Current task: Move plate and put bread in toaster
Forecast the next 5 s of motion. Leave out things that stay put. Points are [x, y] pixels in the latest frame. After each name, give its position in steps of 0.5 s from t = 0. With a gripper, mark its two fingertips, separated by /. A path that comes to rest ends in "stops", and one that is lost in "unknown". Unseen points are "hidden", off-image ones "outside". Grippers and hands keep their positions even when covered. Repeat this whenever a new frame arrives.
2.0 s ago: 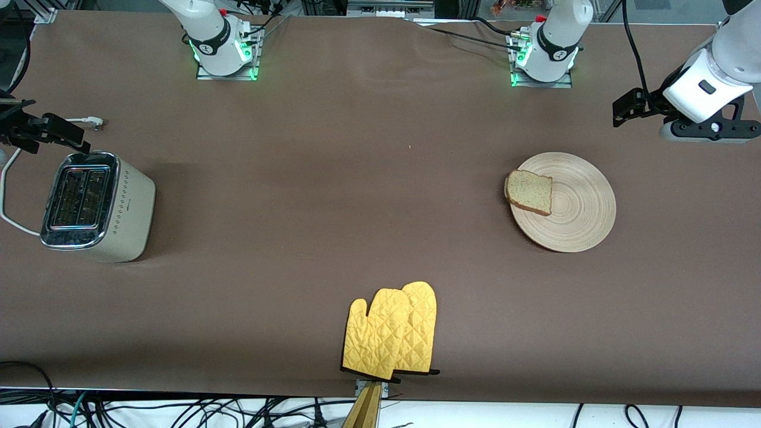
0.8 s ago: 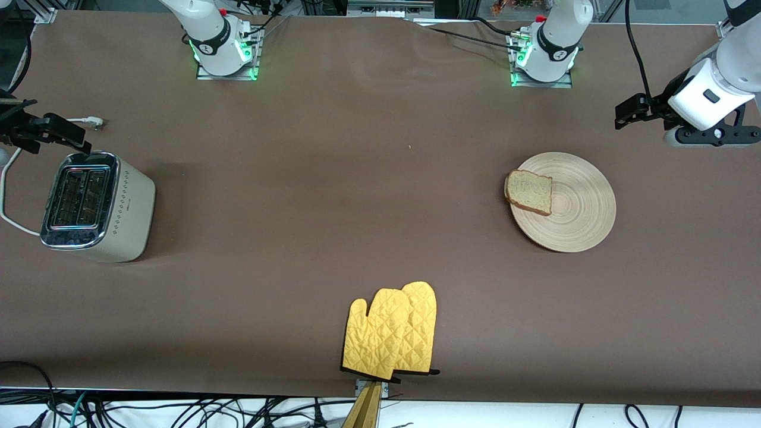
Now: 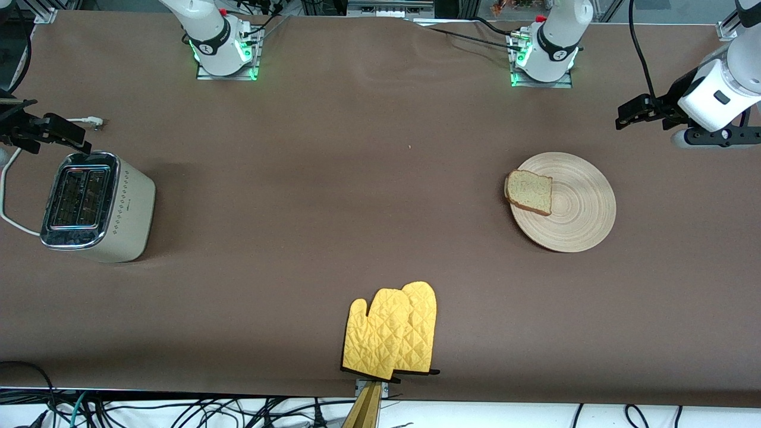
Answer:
round wooden plate: [562, 202] [562, 202] [562, 202] [562, 202] [562, 202] [562, 202] [562, 202] [561, 200] [555, 199] [517, 204] [434, 215]
slice of bread: [529, 191] [529, 191] [529, 191] [529, 191] [529, 191] [529, 191] [529, 191] [529, 185] [524, 182] [487, 185] [403, 196]
robot's left gripper: [619, 125]/[662, 125] [619, 126]/[662, 124] [630, 142]/[670, 141] [655, 177]/[675, 184] [642, 193]/[650, 199] [615, 198]/[615, 203] [597, 202]/[597, 207] [590, 204]/[590, 206] [586, 203]/[586, 204] [555, 209]/[554, 210] [464, 220]/[465, 221]

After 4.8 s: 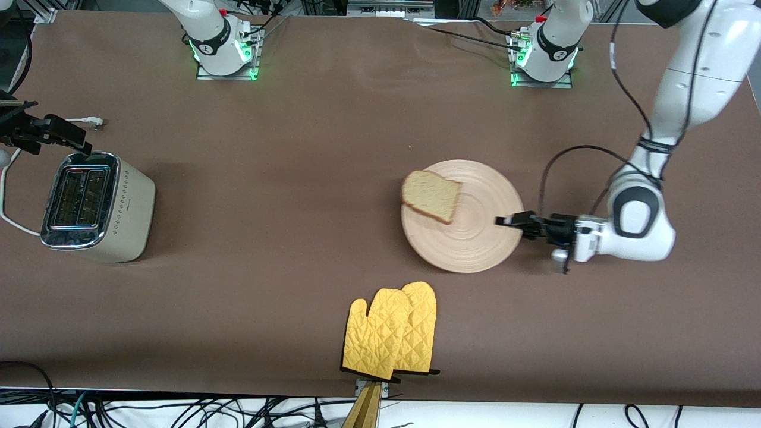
round wooden plate: [463, 216] [372, 212] [338, 205] [341, 209] stops
slice of bread: [432, 195] [340, 199] [308, 196] [312, 198] [314, 199] [314, 199] [314, 199] [314, 199] [307, 197] [247, 193] [139, 188]
robot's left gripper: [497, 220]/[498, 222] [403, 212]/[405, 213] [371, 201]/[372, 202] [378, 211]/[386, 213] [425, 223]/[436, 224] [507, 198]/[525, 208] [579, 181]/[611, 194] [632, 147]/[680, 155] [651, 147]/[697, 148] [625, 143]/[670, 139] [627, 145]/[672, 140]
robot's right gripper: [45, 151]/[91, 152] [45, 152]/[91, 152] [46, 152]/[92, 153] [98, 167]/[137, 166] [182, 190]/[211, 191] [239, 196]/[265, 200] [269, 191]/[293, 194] [287, 193]/[297, 194] [291, 194]/[293, 194] [226, 191]/[228, 191] [111, 182]/[114, 182]

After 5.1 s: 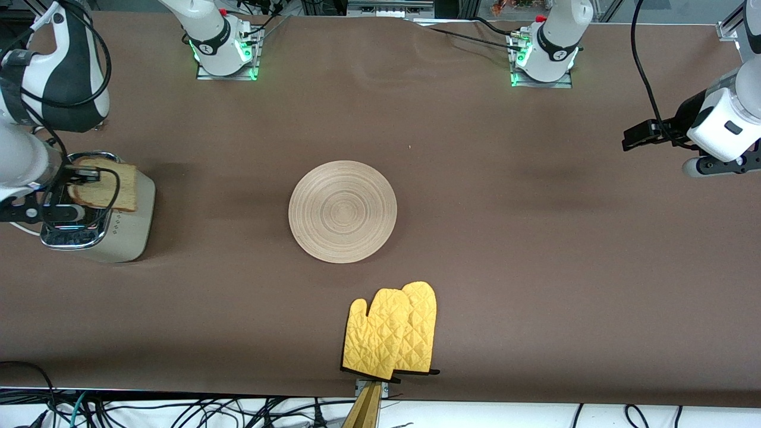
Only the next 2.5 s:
slice of bread: [105, 187] [61, 180] [70, 193] [73, 201] [78, 200] [83, 197]
robot's left gripper: [625, 145]/[670, 141] [622, 145]/[665, 140] [622, 144]/[667, 140] [650, 144]/[697, 139] stops
robot's right gripper: [77, 181]/[80, 181] [29, 177]/[33, 177] [45, 194]/[49, 193] [39, 203]/[48, 203] [64, 197]/[107, 196] [86, 171]/[128, 168]

